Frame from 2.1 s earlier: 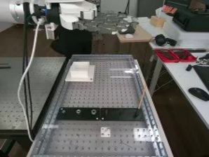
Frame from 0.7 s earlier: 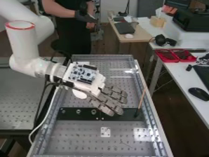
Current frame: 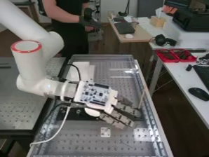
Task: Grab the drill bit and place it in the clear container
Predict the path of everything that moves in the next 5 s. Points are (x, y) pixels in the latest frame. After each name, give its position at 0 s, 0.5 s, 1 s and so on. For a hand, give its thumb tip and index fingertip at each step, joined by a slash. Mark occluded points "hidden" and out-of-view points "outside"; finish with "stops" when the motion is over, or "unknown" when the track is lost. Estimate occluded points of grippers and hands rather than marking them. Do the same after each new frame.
white and grey robot hand: (120, 102)/(132, 104) (121, 107)/(129, 105) (123, 108)/(131, 107) stops
human hand, black glove on the left: (97, 22)/(103, 25) (98, 25)/(101, 28) (98, 27)/(102, 29) (99, 28)/(103, 30) (99, 29)/(103, 31) (99, 30)/(103, 31) stops

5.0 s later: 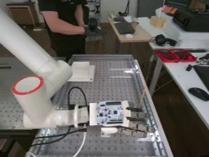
white and grey robot hand: (123, 110)/(131, 107) (124, 110)/(132, 107) (124, 109)/(132, 106) (124, 109)/(132, 106) (124, 109)/(131, 106) (125, 107)/(131, 104) (127, 99)/(133, 97) (129, 75)/(135, 73) (131, 42)/(137, 38) (131, 43)/(137, 41) (127, 56)/(132, 56)
human hand, black glove on the left: (100, 31)/(104, 32) (100, 31)/(104, 32) (100, 30)/(104, 32) (100, 30)/(104, 31) (100, 30)/(104, 31) (100, 28)/(104, 29) (101, 19)/(105, 19) (102, 11)/(107, 11) (104, 4)/(110, 4) (104, 8)/(110, 8) (103, 13)/(108, 14)
human hand, bare on the right: outside outside outside outside outside outside (84, 26)/(82, 30) (87, 24)/(87, 27) (93, 19)/(94, 22) (97, 18)/(102, 18) outside

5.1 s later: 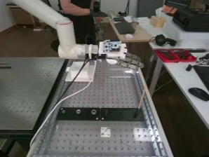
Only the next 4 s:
white and grey robot hand: (126, 59)/(131, 59) (125, 63)/(132, 61) (125, 61)/(136, 59) (123, 49)/(139, 47) (119, 34)/(136, 33) (118, 29)/(136, 30) (117, 26)/(137, 25) (115, 21)/(137, 22) (113, 16)/(137, 19)
human hand, black glove on the left: (103, 14)/(107, 15) (102, 16)/(106, 17) (102, 13)/(108, 14) (99, 6)/(105, 7) (96, 1)/(102, 2) outside outside outside outside
human hand, bare on the right: outside (102, 19)/(107, 21) (107, 22)/(112, 23) (114, 26)/(121, 27) (118, 27)/(125, 27) outside outside outside outside

